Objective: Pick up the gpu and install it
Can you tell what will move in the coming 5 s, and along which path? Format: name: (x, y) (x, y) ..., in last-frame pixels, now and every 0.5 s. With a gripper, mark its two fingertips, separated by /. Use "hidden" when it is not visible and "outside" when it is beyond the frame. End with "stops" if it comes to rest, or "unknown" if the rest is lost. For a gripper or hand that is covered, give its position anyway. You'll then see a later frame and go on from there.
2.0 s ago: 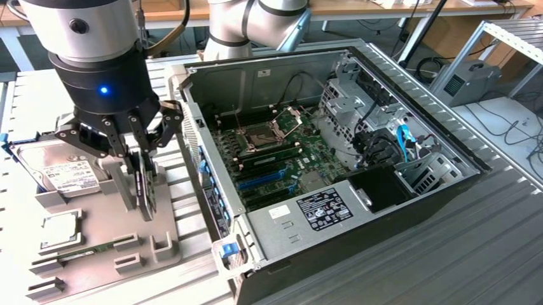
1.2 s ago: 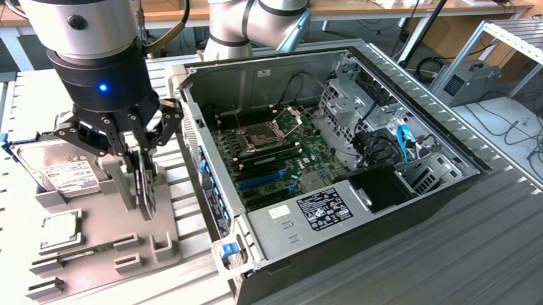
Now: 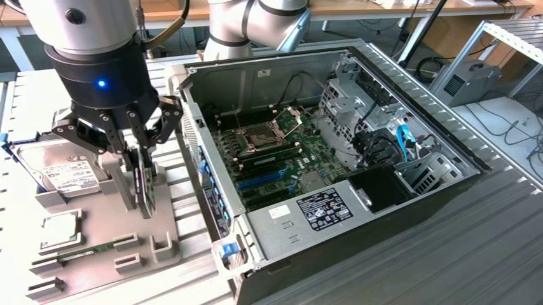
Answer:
graphics card: (141, 180) (141, 179) (140, 178) (140, 176) (139, 175) (139, 174) (139, 173) stops
gripper: (148, 163)/(135, 166) (147, 162)/(134, 164) (147, 161)/(134, 163) (146, 159)/(133, 162) (146, 158)/(133, 161) (146, 157)/(132, 160) (145, 156)/(132, 158) stops

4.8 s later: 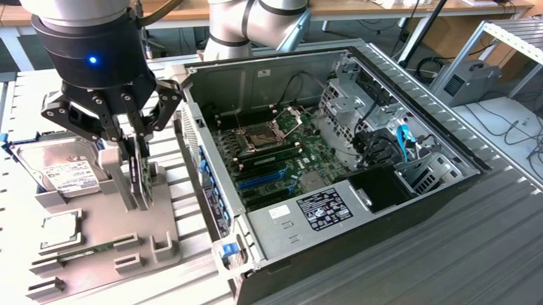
graphics card: (137, 169) (137, 169) (137, 168) (137, 167) (137, 166) (136, 165) (136, 164) (135, 163) (135, 161) stops
gripper: (144, 152)/(131, 155) (144, 152)/(131, 154) (144, 151)/(130, 153) (144, 150)/(130, 152) (143, 149)/(130, 151) (143, 148)/(129, 150) (143, 147)/(129, 149) (142, 145)/(128, 148) (142, 144)/(128, 146) stops

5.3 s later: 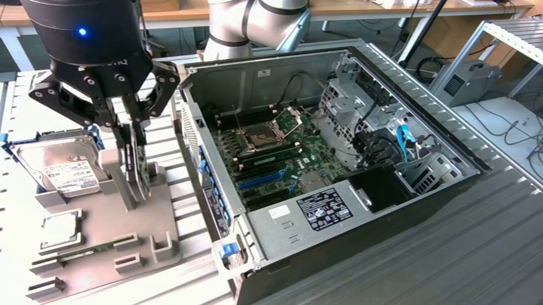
graphics card: (134, 158) (133, 157) (133, 156) (132, 155) (132, 154) (132, 152) (132, 151) (131, 150) stops
gripper: (141, 141)/(126, 143) (140, 139)/(126, 142) (140, 139)/(126, 141) (140, 138)/(125, 140) (140, 137)/(125, 139) (139, 136)/(125, 138) (139, 134)/(124, 137) stops

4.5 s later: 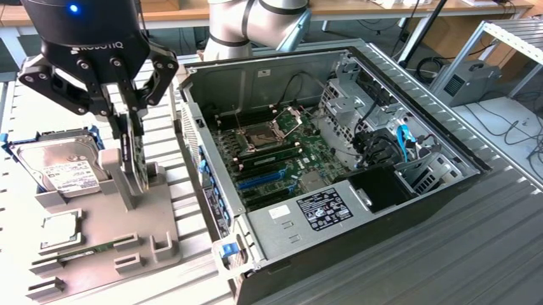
graphics card: (130, 147) (129, 146) (129, 145) (129, 144) (128, 143) (128, 142) (127, 141) (127, 139) stops
gripper: (138, 131)/(123, 134) (138, 130)/(123, 133) (137, 129)/(122, 132) (137, 128)/(122, 130) (137, 127)/(121, 129) (136, 125)/(121, 128) (136, 124)/(121, 127) (135, 123)/(120, 126) stops

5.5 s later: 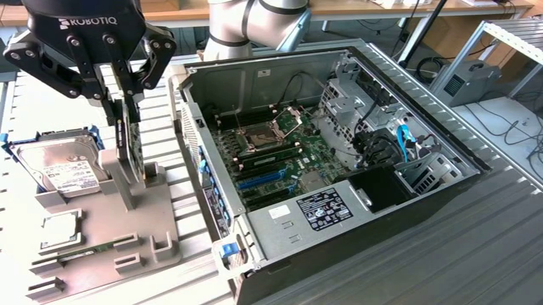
graphics card: (125, 135) (125, 135) (126, 135) (130, 133) (134, 132) (144, 130) (175, 124) (204, 119) (227, 115) (233, 114) (239, 113)
gripper: (134, 118)/(118, 120) (134, 118)/(118, 120) (134, 118)/(118, 120) (136, 117)/(121, 120) (141, 117)/(126, 119) (147, 116)/(132, 118) (170, 112)/(155, 114) (206, 105)/(193, 107) (229, 101)/(217, 103) (239, 99)/(227, 101) (243, 98)/(231, 100)

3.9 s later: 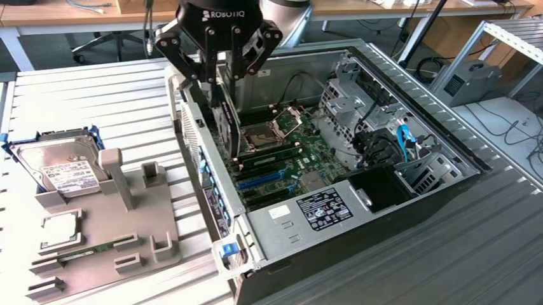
graphics card: (226, 115) (232, 114) (237, 113) (243, 112) (249, 111) (254, 110) (258, 109) (262, 108) (266, 108) (271, 107) (276, 106)
gripper: (224, 102)/(211, 104) (238, 99)/(226, 101) (242, 99)/(230, 100) (246, 98)/(234, 100) (250, 97)/(238, 99) (255, 96)/(243, 98) (258, 96)/(247, 97) (263, 95)/(252, 96) (268, 94)/(256, 96) (272, 93)/(261, 95) (277, 92)/(266, 94)

